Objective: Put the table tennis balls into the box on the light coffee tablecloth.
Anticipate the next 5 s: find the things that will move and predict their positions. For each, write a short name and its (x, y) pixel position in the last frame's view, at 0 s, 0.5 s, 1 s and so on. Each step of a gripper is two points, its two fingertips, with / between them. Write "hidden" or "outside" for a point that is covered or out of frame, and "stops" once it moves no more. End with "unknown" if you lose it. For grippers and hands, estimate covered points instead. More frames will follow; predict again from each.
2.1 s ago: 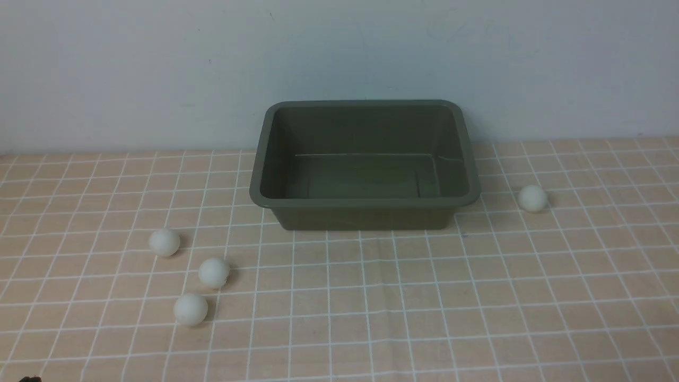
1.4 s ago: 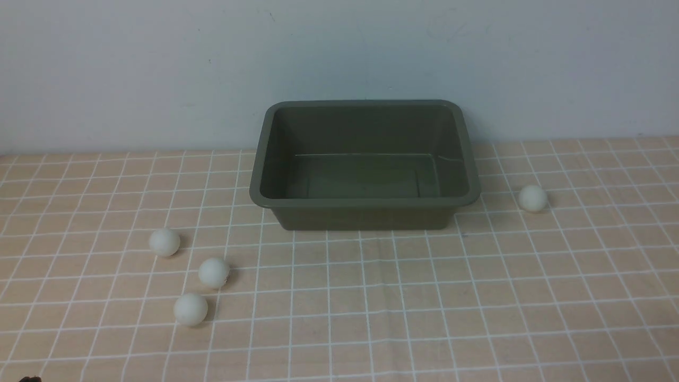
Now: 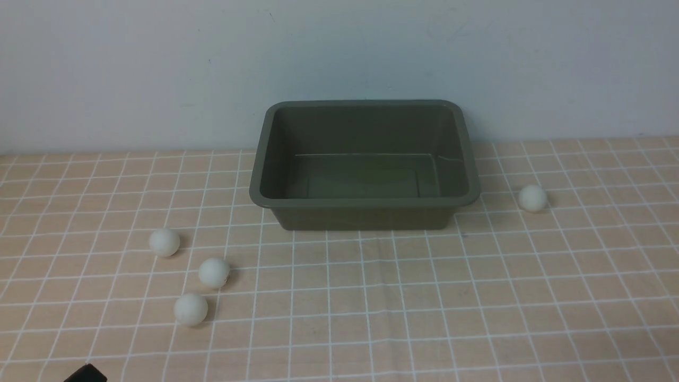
robot's left gripper: (92, 378)/(92, 378) (91, 363)/(91, 363) (73, 331)/(73, 331) (148, 379)/(148, 379) outside outside (113, 145)/(113, 145) (123, 234)/(123, 234) (81, 284)/(81, 284) (123, 296)/(123, 296) (119, 307)/(119, 307)
robot's right gripper: outside outside outside outside outside outside (634, 209)/(634, 208) outside outside (613, 157)/(617, 155) (541, 144)/(578, 135)

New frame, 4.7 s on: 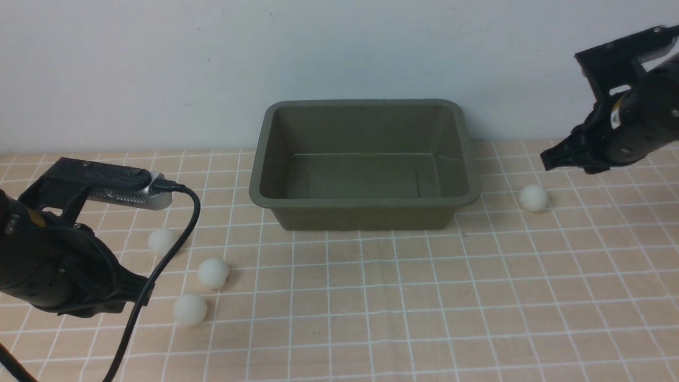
white table tennis ball: (533, 198) (533, 198) (533, 198) (533, 198) (533, 198) (525, 170) (481, 124) (408, 164) (393, 182) (386, 177) (381, 166)
robot's left gripper: (121, 302)/(121, 302) (119, 308)/(119, 308) (119, 308)/(119, 308) (120, 308)/(120, 308) (120, 308)/(120, 308) (120, 308)/(120, 308) (120, 308)/(120, 308) (120, 307)/(120, 307) (132, 288)/(133, 288) (161, 264)/(186, 274) (163, 285)/(198, 299)
robot's right gripper: (584, 157)/(597, 153) (540, 156)/(581, 153) (528, 182)/(566, 179) (520, 182)/(558, 178) (518, 199)/(551, 196) (523, 191)/(549, 188) (457, 112)/(481, 111) (386, 153)/(409, 147) (384, 162)/(411, 155) outside outside

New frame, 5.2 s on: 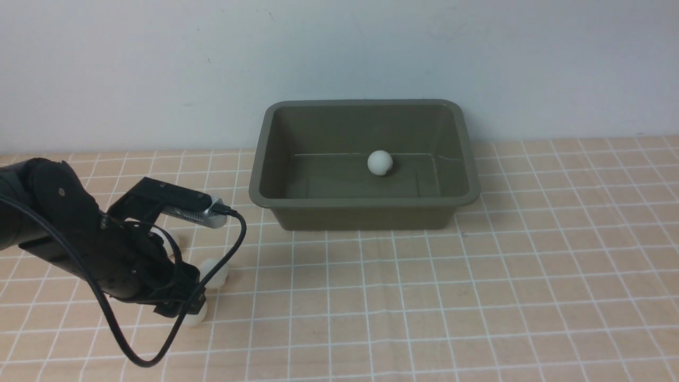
white table tennis ball: (191, 310) (191, 310) hidden hidden (265, 144) hidden (347, 197) (356, 192) (367, 185) (364, 185) (361, 185)
robot's left gripper: (166, 291)/(201, 305) (171, 296)/(205, 309) (179, 303)/(213, 313) (189, 312)/(214, 319) (243, 176)/(266, 181) (330, 148)/(352, 156) (327, 152)/(350, 162) (196, 133)/(225, 143) (148, 194)/(178, 199) (139, 215)/(169, 222) (145, 216)/(178, 222)

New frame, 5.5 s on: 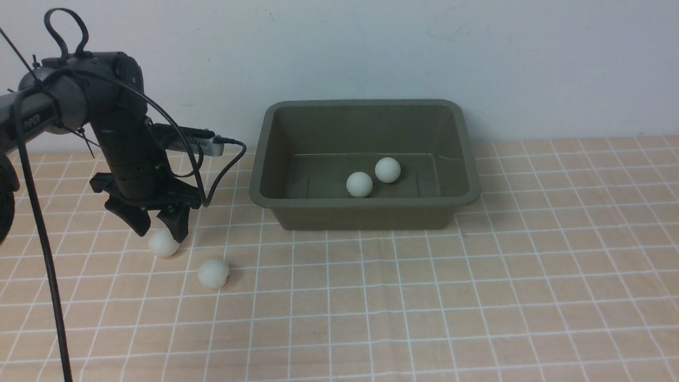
white table tennis ball: (164, 242) (164, 236) (164, 229) (265, 184) (310, 174) (323, 189) (341, 206) (337, 206) (333, 206) (327, 206) (326, 206)
robot's left gripper: (148, 232)/(181, 238) (153, 242)/(181, 247) (157, 227)/(183, 231) (260, 147)/(284, 150) (309, 175)/(331, 182) (305, 167)/(332, 177) (252, 83)/(284, 97) (171, 185)/(206, 205) (194, 238)/(224, 257) (190, 254)/(221, 268) (201, 261)/(233, 272)

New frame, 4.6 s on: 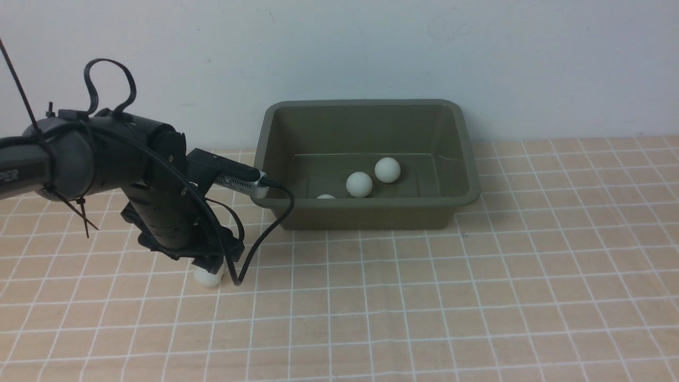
white table tennis ball: (326, 206) (326, 206) (326, 206) (326, 206) (326, 206) (328, 206) (338, 206) stops
white table tennis ball: (208, 272) (206, 263) (201, 239) (243, 212) (315, 185) (303, 201) hidden hidden (316, 208) stops
robot's left gripper: (187, 255)/(219, 268) (201, 266)/(233, 276) (201, 274)/(227, 283) (255, 133)/(280, 141) (311, 181)/(334, 186) (312, 155)/(342, 162) (286, 14)/(287, 14) (223, 87)/(223, 87) (219, 268)/(219, 268) (241, 300)/(241, 300) (247, 320)/(247, 320)

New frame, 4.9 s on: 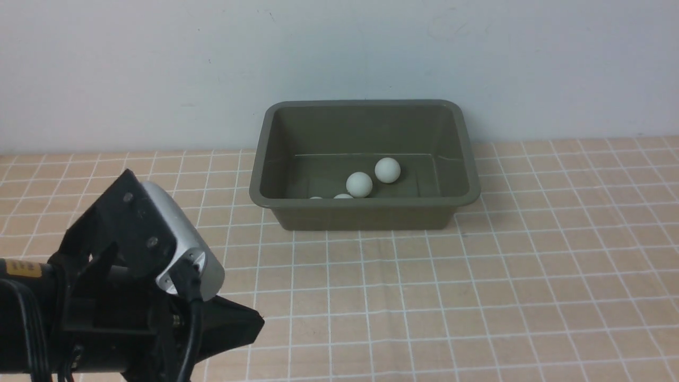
robot's left gripper: (253, 326)/(253, 326) (99, 235)/(99, 235) outside outside outside outside outside stops

